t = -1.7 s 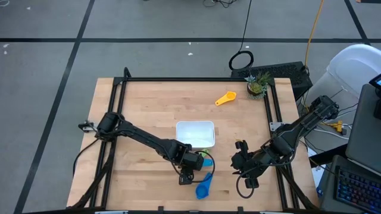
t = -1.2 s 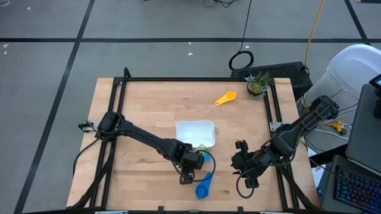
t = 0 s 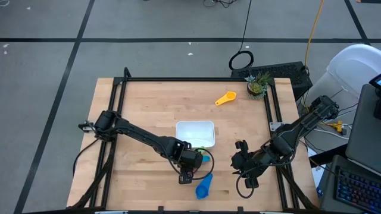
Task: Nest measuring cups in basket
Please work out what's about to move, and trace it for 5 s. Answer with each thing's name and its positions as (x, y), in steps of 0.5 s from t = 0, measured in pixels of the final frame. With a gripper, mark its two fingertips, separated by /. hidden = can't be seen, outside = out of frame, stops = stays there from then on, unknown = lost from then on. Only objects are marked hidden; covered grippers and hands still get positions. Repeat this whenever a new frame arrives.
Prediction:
green measuring cup: (195, 155) (195, 155) (195, 156) (196, 156) (197, 158) (200, 160) stops
teal measuring cup: (196, 159) (196, 159) (196, 160) (196, 161) (197, 163) (199, 166) (201, 169) stops
robot's left gripper: (192, 168)/(192, 168) (192, 167)/(192, 168) (192, 167)/(192, 167) (193, 169)/(193, 170) (193, 169)/(193, 170) (194, 168)/(194, 170) (194, 172)/(195, 177) stops

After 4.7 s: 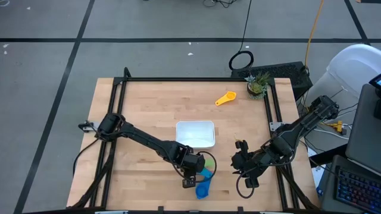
green measuring cup: (201, 162) (201, 162) (201, 163) (201, 162) (201, 162) (201, 165) (200, 164) (199, 162) (198, 163) (198, 159) (210, 148)
blue measuring cup: (204, 187) (204, 187) (204, 187) (204, 187) (204, 187) (204, 187) (204, 187) (204, 187) (205, 194) stops
robot's left gripper: (194, 172)/(194, 173) (194, 172)/(194, 174) (193, 172)/(194, 175) (194, 173)/(194, 174) (194, 173)/(194, 174) (193, 176)/(193, 177) (194, 173)/(194, 174) (196, 169)/(196, 170) (195, 170)/(195, 171) (196, 167)/(196, 167) (205, 164)/(205, 165)
robot's right gripper: (233, 173)/(231, 166) (233, 173)/(231, 166) (233, 173)/(231, 166) (233, 173)/(231, 166) (233, 173)/(231, 166) (233, 173)/(231, 166) (232, 173)/(230, 166) (232, 172)/(230, 166) (231, 173)/(230, 166) (229, 169)/(228, 162) (228, 165)/(227, 159)

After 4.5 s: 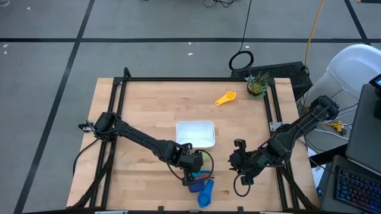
white basket: (195, 134) (197, 135) (198, 135) (200, 136) (202, 136) (200, 130) (197, 119) (195, 122) stops
green measuring cup: (198, 159) (210, 148) (222, 138) (216, 142) (209, 149) (205, 150) (202, 143) (197, 146) (194, 143) stops
robot's left gripper: (196, 167)/(196, 167) (205, 164)/(205, 165) (216, 144)/(216, 144) (220, 144)/(220, 144) (205, 162)/(205, 162) (199, 160)/(199, 160) (196, 152)/(196, 155) (187, 147)/(186, 151) (186, 144)/(185, 149) (186, 152)/(184, 157) (191, 159)/(191, 164)
robot's right gripper: (229, 169)/(228, 162) (228, 165)/(227, 159) (239, 151)/(240, 145) (243, 143)/(244, 137) (242, 141)/(244, 136) (241, 142)/(243, 136) (240, 140)/(242, 134) (238, 139)/(240, 133) (234, 143)/(235, 137) (217, 160)/(215, 154) (214, 164)/(211, 159)

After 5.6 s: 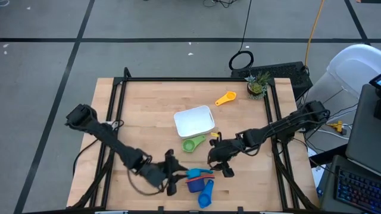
teal measuring cup: (197, 173) (197, 173) (197, 173) (197, 173) (196, 173) (196, 171) (193, 160) (193, 155) (197, 162) (204, 157) (204, 158)
red measuring cup: (198, 179) (198, 179) (198, 179) (198, 179) (198, 178) (197, 174) (194, 163) (193, 159) (198, 165) (205, 160) (204, 160)
purple measuring cup: (197, 184) (197, 184) (197, 184) (197, 184) (198, 184) (197, 179) (194, 168) (194, 163) (199, 168) (206, 162) (205, 162)
robot's left gripper: (188, 170)/(189, 175) (194, 187)/(195, 192) (191, 197)/(192, 202) (192, 197)/(194, 202) (196, 194)/(197, 199) (197, 192)/(198, 197) (197, 192)/(198, 197) (196, 192)/(198, 197) (198, 181)/(200, 185) (195, 170)/(197, 174) (198, 161)/(201, 166)
robot's right gripper: (209, 169)/(207, 163) (210, 172)/(207, 167) (209, 178)/(203, 166) (209, 180)/(203, 168) (205, 175)/(202, 162) (205, 173)/(203, 164) (202, 158)/(202, 157) (204, 149)/(205, 148) (209, 157)/(209, 156) (215, 151)/(215, 151) (214, 151)/(214, 148)

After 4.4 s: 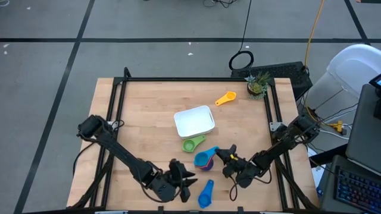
robot's left gripper: (196, 174)/(198, 179) (198, 161)/(201, 165) (198, 163)/(200, 168) (197, 169)/(199, 174) (196, 170)/(198, 175) (189, 167)/(192, 172) (172, 166)/(176, 170) (173, 165)/(176, 169) (174, 166)/(177, 170) stops
robot's right gripper: (215, 151)/(215, 150) (214, 151)/(214, 149) (213, 156)/(212, 153) (213, 159)/(213, 154) (221, 163)/(220, 155) (228, 197)/(222, 189) (215, 201)/(210, 193) (217, 205)/(211, 197) (212, 205)/(206, 197) (212, 203)/(208, 198) (208, 197)/(207, 197)

